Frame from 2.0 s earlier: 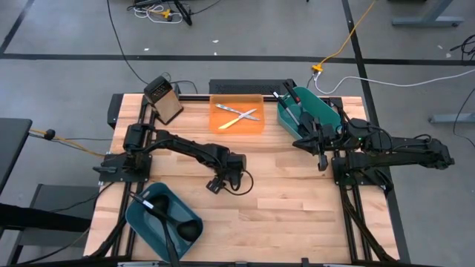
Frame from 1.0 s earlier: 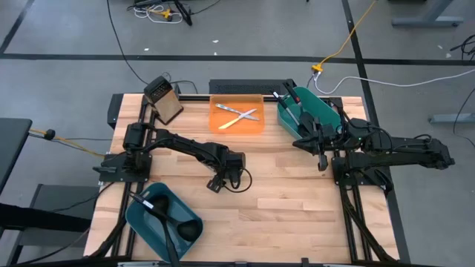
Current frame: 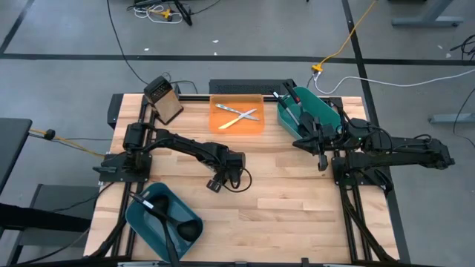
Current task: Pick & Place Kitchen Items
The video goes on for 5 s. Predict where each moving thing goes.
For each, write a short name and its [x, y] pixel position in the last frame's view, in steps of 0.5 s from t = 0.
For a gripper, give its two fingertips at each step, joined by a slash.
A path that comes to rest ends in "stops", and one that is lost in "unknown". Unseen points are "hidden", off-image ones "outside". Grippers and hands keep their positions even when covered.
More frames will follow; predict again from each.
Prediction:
cream-handled knife: hidden hidden hidden hidden hidden hidden [216, 170] [212, 168] [208, 160] [208, 146] [209, 134]
robot's left gripper: [229, 175]/[226, 181] [228, 176]/[226, 180] [228, 176]/[226, 179] [228, 177]/[226, 180] [229, 177]/[227, 180] [227, 175]/[225, 177] [224, 171]/[222, 174] [220, 168]/[218, 172] [219, 162]/[217, 165] [218, 146]/[218, 150] [220, 131]/[220, 135]
robot's right gripper: [293, 144]/[293, 144] [293, 144]/[293, 144] [293, 144]/[293, 144] [293, 144]/[293, 144] [293, 144]/[293, 144] [293, 144]/[293, 143] [293, 144]/[293, 143] [293, 143]/[293, 143] [294, 142]/[294, 141] [295, 138]/[295, 138] [303, 131]/[303, 131]

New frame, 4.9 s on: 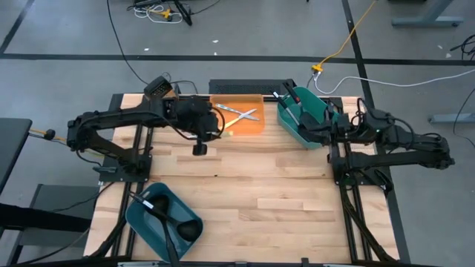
cream-handled knife: [209, 136] [210, 129] [210, 119] [210, 108] [209, 98] [216, 98] [223, 98] [230, 99] [230, 99] [230, 98] [231, 103]
robot's left gripper: [220, 134]/[220, 138] [221, 126]/[221, 130] [219, 113]/[219, 116] [214, 101]/[215, 104] [217, 92]/[218, 95] [220, 89]/[221, 92] [233, 91]/[234, 94] [237, 92]/[238, 95] [238, 92]/[239, 94] [237, 90]/[238, 93] [239, 95]/[240, 98]

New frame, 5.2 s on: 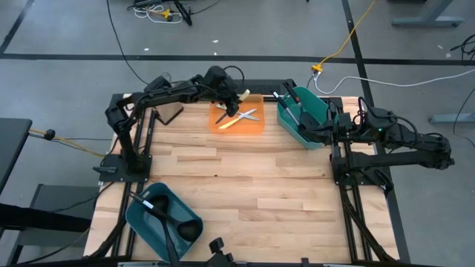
cream-handled knife: [232, 107] [233, 109] [232, 112] [232, 114] [239, 123] [240, 129] stops
robot's left gripper: [239, 99]/[241, 101] [241, 103]/[242, 105] [239, 105]/[241, 107] [239, 109]/[240, 111] [239, 109]/[241, 113] [239, 109]/[241, 113] [240, 106]/[242, 111] [245, 110]/[246, 111] [247, 112]/[247, 112] [242, 129]/[242, 129] [230, 147]/[230, 147]

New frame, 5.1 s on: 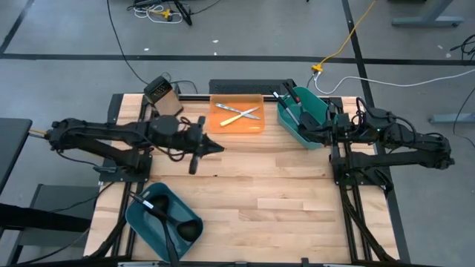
robot's left gripper: [225, 150]/[225, 150] [200, 157]/[200, 157] [189, 166]/[189, 166] [184, 170]/[184, 170] [183, 173]/[183, 173] [185, 168]/[185, 168] stops

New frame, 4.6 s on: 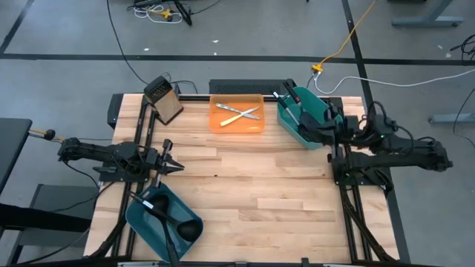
robot's right gripper: [306, 128]/[306, 127] [309, 139]/[309, 138] [307, 145]/[307, 144] [302, 153]/[302, 152] stops

